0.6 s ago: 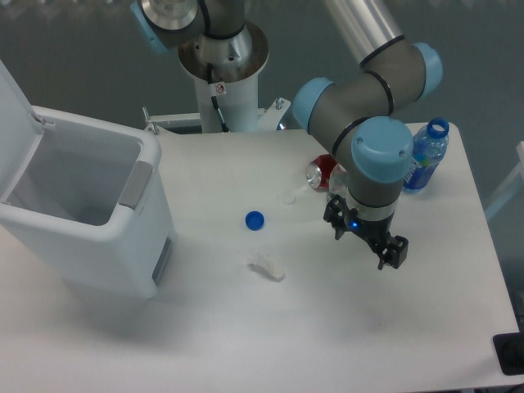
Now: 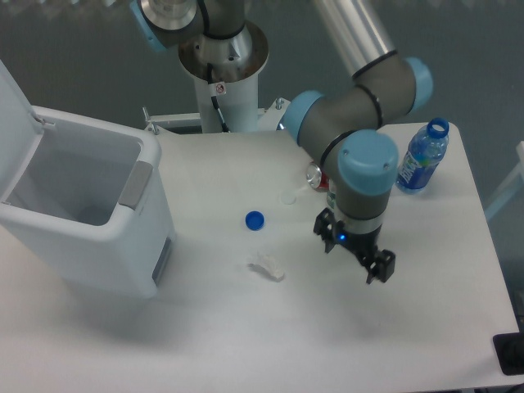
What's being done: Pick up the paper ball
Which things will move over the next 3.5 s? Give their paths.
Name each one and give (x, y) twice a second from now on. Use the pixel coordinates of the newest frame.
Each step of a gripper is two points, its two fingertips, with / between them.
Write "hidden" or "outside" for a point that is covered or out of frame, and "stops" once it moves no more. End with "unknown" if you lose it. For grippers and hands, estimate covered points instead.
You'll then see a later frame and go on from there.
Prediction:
white crumpled paper ball: (267, 267) (267, 267) (267, 267) (267, 267) hidden hidden (337, 269) (369, 264)
gripper: (373, 272)/(335, 245) (322, 292)/(290, 261) (279, 279)/(253, 247) (273, 277)/(257, 257) (277, 274)/(270, 266) (300, 277)/(300, 277) (340, 267)/(340, 267) (374, 264)/(374, 264)

